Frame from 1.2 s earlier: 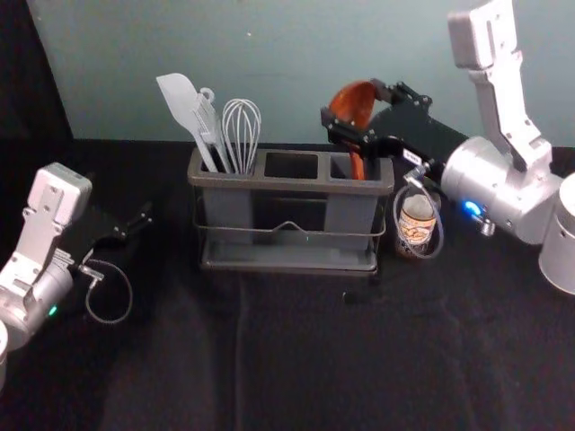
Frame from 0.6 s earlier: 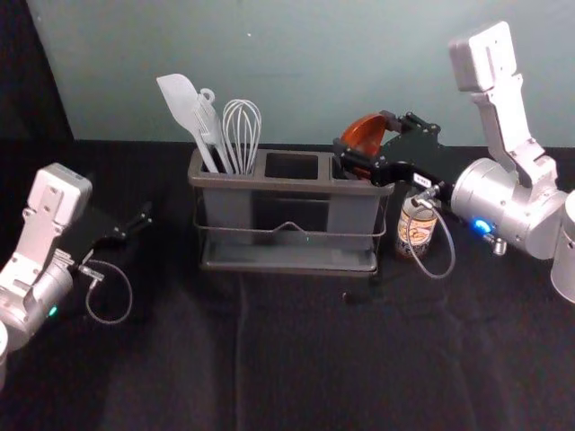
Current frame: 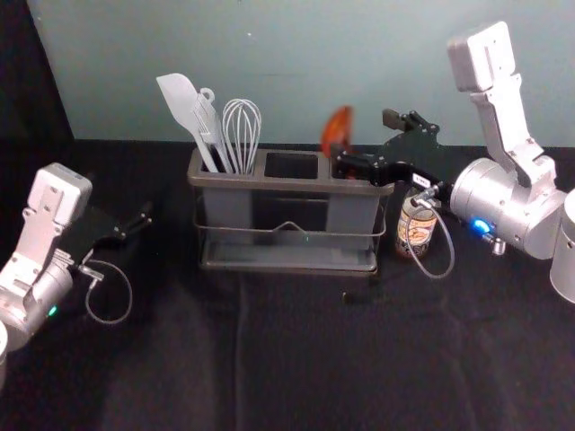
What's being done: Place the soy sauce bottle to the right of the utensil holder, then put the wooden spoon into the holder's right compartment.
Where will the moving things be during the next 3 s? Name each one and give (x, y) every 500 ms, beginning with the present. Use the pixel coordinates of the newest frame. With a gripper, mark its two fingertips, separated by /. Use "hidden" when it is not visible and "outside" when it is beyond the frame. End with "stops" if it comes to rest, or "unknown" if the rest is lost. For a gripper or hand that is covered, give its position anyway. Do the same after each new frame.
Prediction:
robot's right gripper: (334, 151)/(384, 119) (335, 149)/(386, 117) (381, 143)/(443, 114) (437, 198)/(510, 172) (442, 247)/(508, 230) (427, 261)/(487, 248) (426, 262)/(485, 249)

